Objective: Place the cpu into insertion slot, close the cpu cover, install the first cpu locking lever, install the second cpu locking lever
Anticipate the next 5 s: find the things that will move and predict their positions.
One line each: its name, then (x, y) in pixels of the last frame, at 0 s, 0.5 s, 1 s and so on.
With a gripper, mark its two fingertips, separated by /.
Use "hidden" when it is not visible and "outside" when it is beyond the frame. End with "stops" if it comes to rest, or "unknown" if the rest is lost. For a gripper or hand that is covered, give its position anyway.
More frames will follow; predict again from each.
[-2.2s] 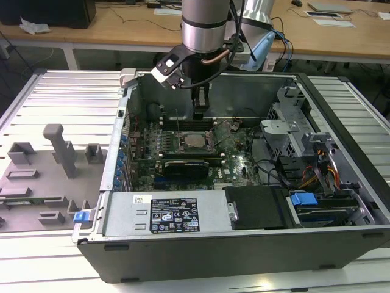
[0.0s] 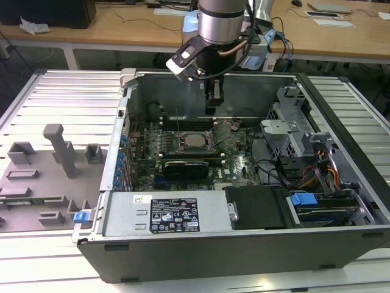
metal CPU socket cover: (221, 133) (221, 133) (221, 133) (221, 133) (220, 133) (219, 133) (217, 132) (216, 132) (213, 131) (210, 131) (205, 133)
gripper: (209, 114)/(209, 114) (227, 115)/(227, 114) (234, 115)/(234, 115) (236, 119)/(236, 119) (238, 123)/(238, 123) (238, 127)/(238, 127) (230, 128)/(230, 128) (228, 128)/(228, 128) (224, 128)/(223, 128) (218, 128)/(218, 128) (216, 128)/(216, 128)

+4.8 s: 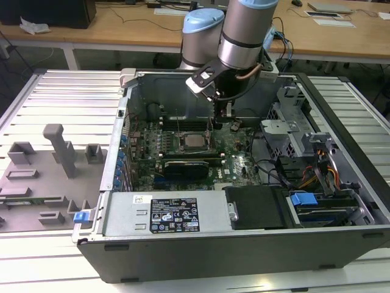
metal CPU socket cover: (208, 131) (200, 136) (196, 139) stops
gripper: (216, 128)/(216, 128) (216, 129)/(216, 128) (211, 129)/(211, 129) (205, 131)/(205, 131) (201, 134)/(201, 134) stops

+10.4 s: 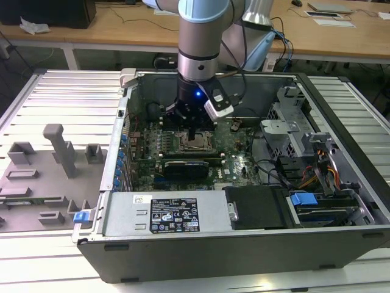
gripper: (192, 139)/(192, 139) (188, 140)/(188, 140) (185, 142)/(185, 142) (185, 143)/(185, 143) (185, 142)/(185, 142) (185, 138)/(185, 138) (188, 137)/(188, 137) (196, 137)/(196, 137) (198, 136)/(198, 136) (198, 132)/(198, 132) (199, 132)/(198, 132)

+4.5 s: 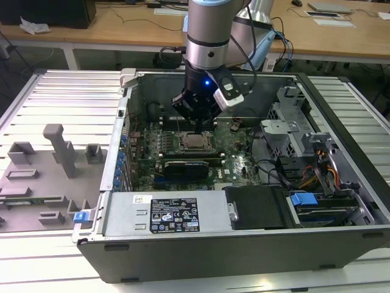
gripper: (198, 132)/(198, 132) (199, 132)/(198, 132) (199, 132)/(198, 132) (199, 132)/(198, 132) (199, 132)/(198, 132) (199, 130)/(198, 130) (198, 130)/(197, 130) (195, 130)/(195, 130) (189, 130)/(188, 130) (182, 130)/(182, 130) (177, 130)/(177, 130)

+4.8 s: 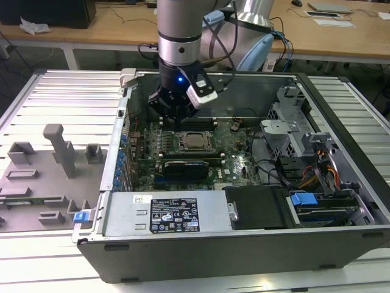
metal CPU locking lever: (178, 123) (178, 123) (178, 123) (178, 123) (181, 124) (184, 125) (188, 126) (191, 127) stops
gripper: (178, 130)/(178, 130) (177, 130)/(177, 130) (175, 127)/(175, 127) (173, 123)/(173, 123) (171, 117)/(171, 117) (175, 116)/(175, 116) (185, 116)/(184, 116) (186, 116)/(186, 116) (190, 117)/(189, 117) (191, 119)/(191, 119) (192, 122)/(191, 122)

